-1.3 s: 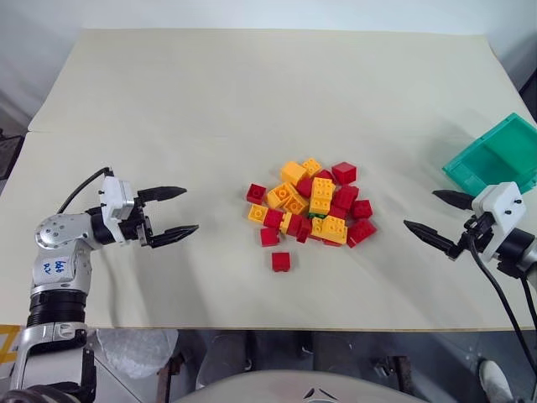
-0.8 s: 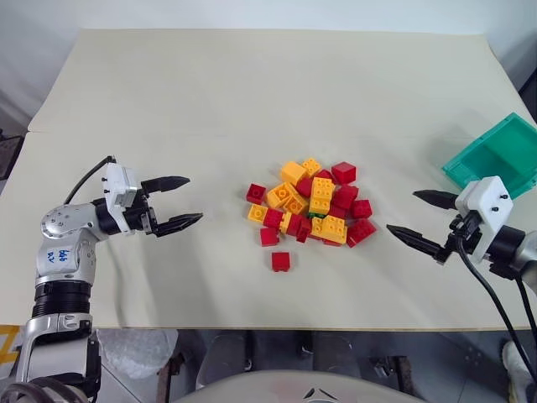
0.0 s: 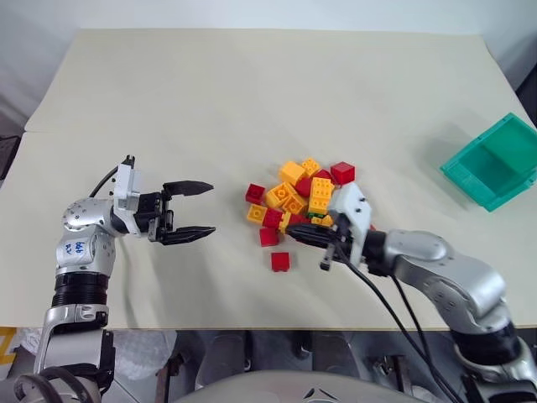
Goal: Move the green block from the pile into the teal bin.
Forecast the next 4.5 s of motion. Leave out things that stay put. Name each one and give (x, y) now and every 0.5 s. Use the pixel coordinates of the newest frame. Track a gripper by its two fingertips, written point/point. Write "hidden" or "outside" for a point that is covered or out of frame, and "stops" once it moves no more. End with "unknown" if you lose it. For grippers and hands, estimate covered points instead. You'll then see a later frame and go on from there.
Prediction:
green block: (317, 213) (320, 192) (322, 192) (323, 192) (320, 190) (315, 189) (341, 173) (451, 136) (500, 152) hidden
long yellow block: (321, 196) (320, 166) (324, 161) (325, 161) (320, 160) (312, 153) (298, 141) (281, 132) stops
stepped yellow block: (330, 229) (337, 210) (340, 211) (341, 211) (339, 210) (338, 210) (344, 210) stops
small red block: (342, 173) (364, 152) (377, 145) (377, 144) (374, 143) (371, 142) (371, 142) hidden (374, 142) (376, 143)
red cube block: (324, 180) (347, 160) (351, 160) (351, 160) (351, 160) hidden hidden (349, 160) stops
red square block: (346, 196) (367, 172) (371, 172) (371, 172) (370, 172) hidden hidden (373, 172) stops
sloped yellow block: hidden (331, 175) (333, 176) (334, 176) (334, 176) hidden hidden (344, 179) stops
left gripper: (214, 187)/(216, 228) (217, 186)/(219, 228) (221, 182)/(223, 224) (221, 180)/(224, 222) (219, 183)/(223, 225) (217, 185)/(223, 229) (228, 177)/(234, 221) (274, 154)/(283, 197) (299, 138)/(312, 177) (244, 153)/(259, 189)
right gripper: (287, 228)/(285, 231) (323, 181)/(324, 184) (388, 191)/(379, 203) (370, 182)/(357, 210) (336, 172)/(323, 208) (318, 176)/(309, 204) (338, 165)/(329, 183) (443, 132)/(435, 149) (505, 123)/(490, 141) (453, 154)/(433, 183)

